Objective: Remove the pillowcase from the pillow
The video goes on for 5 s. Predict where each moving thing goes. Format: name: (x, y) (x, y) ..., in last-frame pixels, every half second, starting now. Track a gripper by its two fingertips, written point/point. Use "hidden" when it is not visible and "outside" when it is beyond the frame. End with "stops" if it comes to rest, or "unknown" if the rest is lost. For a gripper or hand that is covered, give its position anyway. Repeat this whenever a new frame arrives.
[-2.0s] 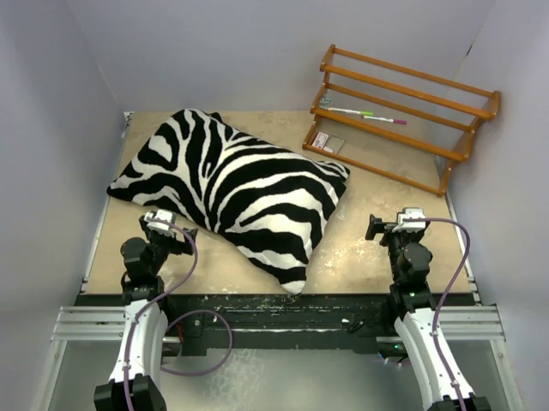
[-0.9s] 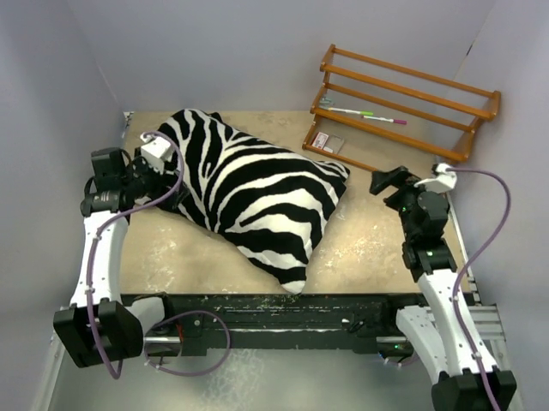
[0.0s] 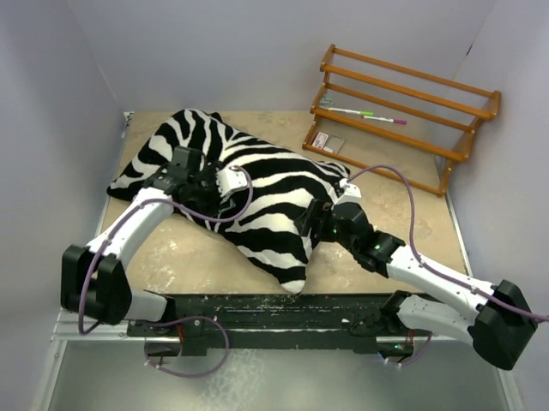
zebra and grey pillowcase: (240, 188) (255, 190) (250, 187) (236, 179) (209, 159) (214, 156) (219, 159) (235, 153) (239, 136) (230, 139) (213, 133)
robot's left gripper: (219, 187)/(225, 211) (256, 205)/(256, 205) (238, 187)/(238, 187) (228, 190)/(229, 191) (212, 182)/(222, 218) (202, 181)/(216, 218) (203, 173)/(209, 185) (220, 129)/(221, 130) (211, 108)/(212, 109) (187, 113)/(189, 114) (152, 101)/(185, 124)
robot's right gripper: (296, 221)/(322, 224) (304, 226)/(329, 234) (315, 237)/(338, 247) (284, 230)/(298, 234) (252, 167)/(253, 167) (226, 157)/(227, 157) (220, 158)/(221, 158) (266, 154)/(297, 138) (325, 190)/(357, 179) (303, 170)/(332, 152) (276, 140)/(276, 139)

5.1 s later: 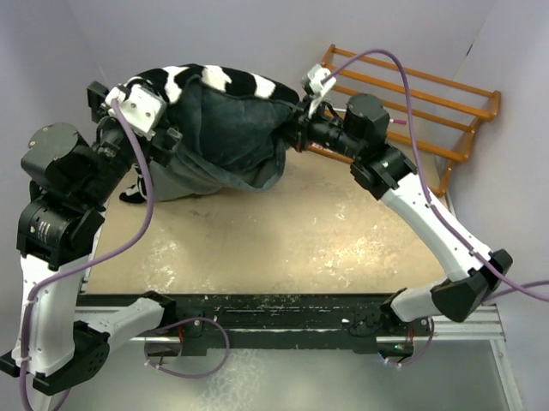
zebra and grey pillowcase: (208, 131) (181, 136) (166, 151) (159, 141) (160, 130) (161, 130) (160, 127) (165, 121) (168, 120) (166, 123) (164, 127)
robot's left gripper: (137, 93)/(181, 122) (17, 46)/(105, 79) (193, 129)/(212, 171) (170, 120)/(194, 150) (157, 103)/(194, 138) (182, 117)/(208, 153) (182, 111)/(188, 117) (190, 110)/(191, 112) (192, 105)/(193, 107) (188, 113)/(190, 114) (189, 120)/(190, 121)
robot's right gripper: (268, 124)/(269, 124) (247, 86)/(248, 86) (216, 99)/(217, 99) (200, 103)/(201, 103) (213, 90)/(214, 90) (211, 90)/(212, 90) (214, 97)/(215, 97) (245, 99)/(260, 97) (193, 146)/(214, 132) (206, 138)/(231, 126) (214, 125)/(243, 110)

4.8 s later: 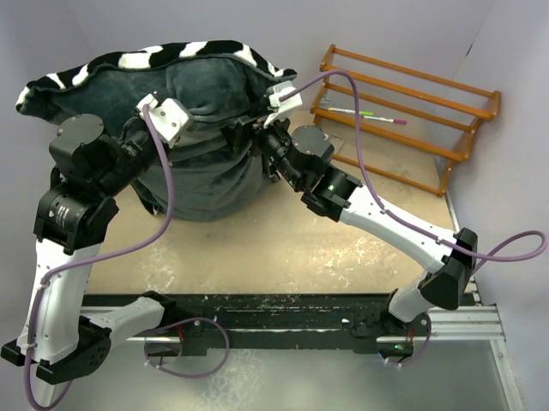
zebra and grey pillowcase: (166, 125) (160, 130) (165, 130) (167, 130) (163, 133) (157, 133) (157, 139) (161, 140) (165, 141) stops
white pillow: (176, 132) (173, 137) (177, 138) (178, 139) (174, 141) (169, 141) (171, 148) (174, 148) stops
robot's left gripper: (190, 119)/(191, 120) (187, 120)/(188, 121) (188, 118)/(189, 119) (187, 115)/(188, 116) (187, 122)/(188, 123) (188, 123)/(189, 124) (182, 117)/(182, 118) (187, 118)/(187, 118) (189, 120)/(190, 121) (201, 132)/(201, 132) (194, 121)/(194, 121)
robot's right gripper: (224, 123)/(253, 111) (199, 144)/(227, 125) (202, 171)/(232, 151) (181, 183)/(212, 159) (201, 140)/(236, 122) (191, 137)/(226, 119) (180, 172)/(217, 153) (175, 178)/(215, 157) (170, 169)/(211, 151) (168, 141)/(203, 126) (187, 143)/(187, 143)

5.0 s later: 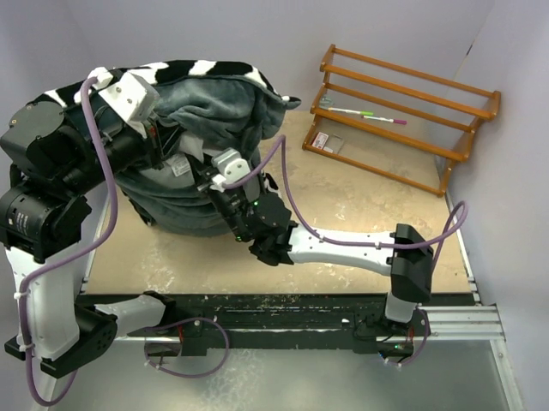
zebra and grey pillowcase: (168, 142) (181, 145) (188, 149) (193, 156) (172, 123) (176, 130) (176, 128) (178, 126) (161, 134) (133, 148) (137, 147)
white pillow: (178, 152) (188, 154) (195, 156) (201, 161) (181, 119) (184, 128) (184, 127) (186, 127) (169, 135) (143, 152) (146, 152)
robot's left gripper: (193, 119)/(193, 119) (196, 97)/(196, 97) (172, 63)/(173, 63) (174, 64)/(174, 64) (171, 63)/(171, 63) (181, 71)/(181, 71) (189, 84)/(190, 84) (196, 99)/(197, 99) (194, 101)/(194, 101) (164, 93)/(181, 112) (160, 114)/(181, 155)
robot's right gripper: (188, 145)/(188, 145) (202, 163)/(202, 163) (213, 189)/(214, 189) (240, 213)/(240, 213) (242, 229)/(252, 221) (196, 147)/(219, 132) (187, 135)/(218, 118) (203, 122)/(236, 107) (187, 117)/(189, 115) (152, 149)/(152, 148) (172, 138)/(173, 138)

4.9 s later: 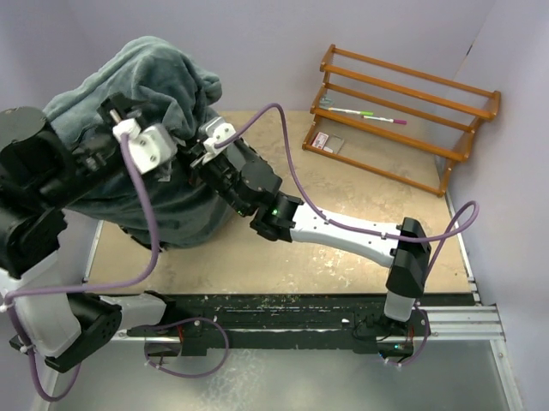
zebra and grey pillowcase: (137, 147) (133, 146) (131, 147) (130, 151) (132, 162) (149, 183) (160, 191) (169, 201) (171, 204) (173, 195) (169, 200)
white pillow: (146, 152) (144, 152) (143, 153) (144, 157) (149, 166) (166, 183) (176, 189) (185, 199) (188, 203) (189, 197) (185, 202)
robot's left gripper: (156, 102)/(179, 140) (168, 117)/(189, 155) (144, 75)/(177, 114) (163, 76)/(175, 91) (162, 67)/(165, 70) (173, 89)/(175, 91) (186, 104)/(189, 105) (222, 138)/(224, 140) (229, 145)/(230, 147) (231, 150)/(232, 152) (214, 133)/(216, 135)
robot's right gripper: (172, 140)/(172, 140) (173, 135)/(173, 134) (170, 137)/(170, 137) (163, 151)/(163, 151) (172, 172)/(172, 172) (206, 214)/(206, 214) (241, 252)/(241, 252) (217, 202)/(245, 179) (211, 201)/(235, 170) (207, 174)/(218, 159) (214, 187)/(215, 187)

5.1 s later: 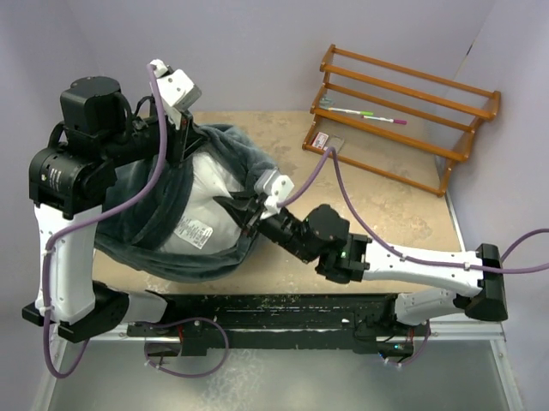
zebra and grey pillowcase: (167, 203) (173, 213) (192, 204) (187, 180) (183, 157) (197, 155) (197, 156) (197, 158) (205, 161) (210, 162) (224, 167)
white pillow: (184, 205) (187, 215) (212, 198) (207, 164) (201, 136) (214, 136) (213, 138) (212, 140) (217, 143) (222, 144) (233, 145)
robot's left gripper: (209, 132)/(211, 134) (205, 141)/(207, 143) (205, 141)/(207, 143) (113, 39)/(167, 78) (67, 46)/(136, 88) (161, 93)/(196, 129) (168, 93)/(204, 131) (181, 93)/(213, 133) (179, 90)/(202, 109) (169, 85)/(176, 91) (143, 75)/(148, 77)
robot's right gripper: (215, 196)/(215, 196) (218, 230)/(218, 230) (264, 219)/(264, 219) (257, 103)/(257, 103) (236, 86)/(237, 86) (251, 87)/(251, 87) (244, 94)/(244, 94) (237, 96)/(237, 96) (242, 106)/(242, 106) (260, 115)/(260, 115) (293, 123)/(293, 123)

